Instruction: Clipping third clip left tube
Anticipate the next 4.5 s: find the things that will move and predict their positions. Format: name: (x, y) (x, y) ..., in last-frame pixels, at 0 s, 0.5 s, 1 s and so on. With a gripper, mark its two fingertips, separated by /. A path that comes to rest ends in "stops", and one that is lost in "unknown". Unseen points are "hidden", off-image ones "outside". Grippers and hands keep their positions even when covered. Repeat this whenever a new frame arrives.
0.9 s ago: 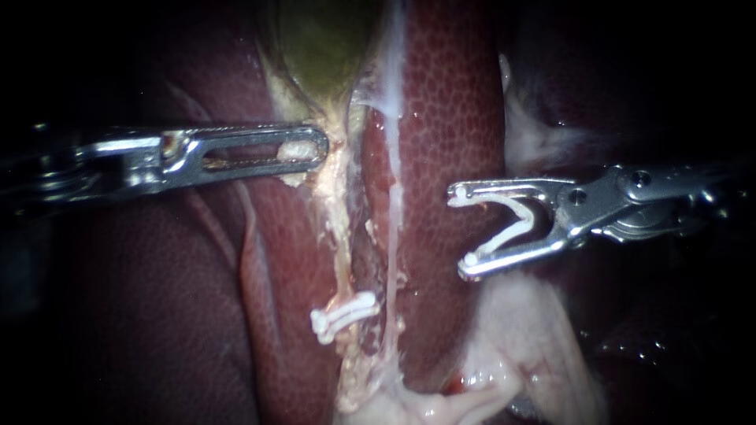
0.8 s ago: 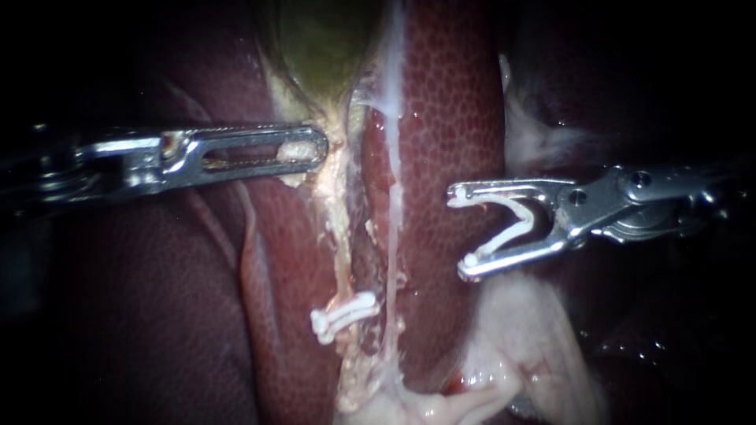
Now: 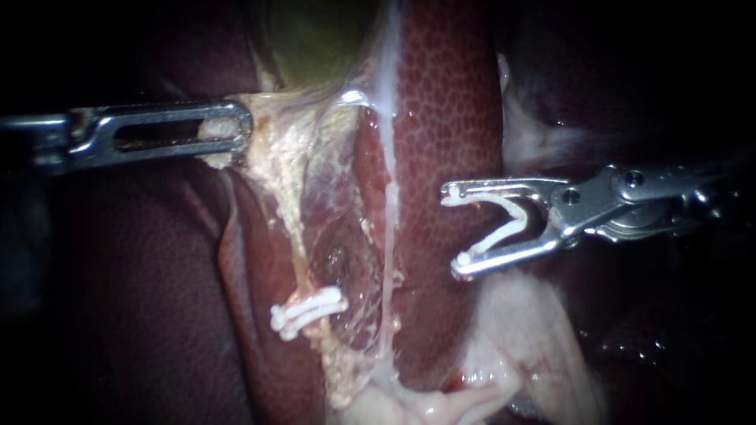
white surgical clip: (490, 221) (418, 223) (355, 243) (311, 260) (299, 260) (291, 251) (288, 251) (288, 246) (273, 248) (263, 252)
yellowish tube (cystic duct): (299, 250) (299, 250) (295, 251) (283, 253) (274, 254) (270, 253) (269, 253) (270, 252) (276, 251) (281, 251)
right gripper (clip applier): (443, 190)/(454, 273) (373, 192)/(380, 270) (318, 212)/(315, 284) (282, 228)/(273, 301) (270, 232)/(263, 302) (260, 226)/(254, 288) (249, 230)/(253, 284) (252, 224)/(255, 277) (234, 229)/(242, 281) (220, 235)/(233, 287)

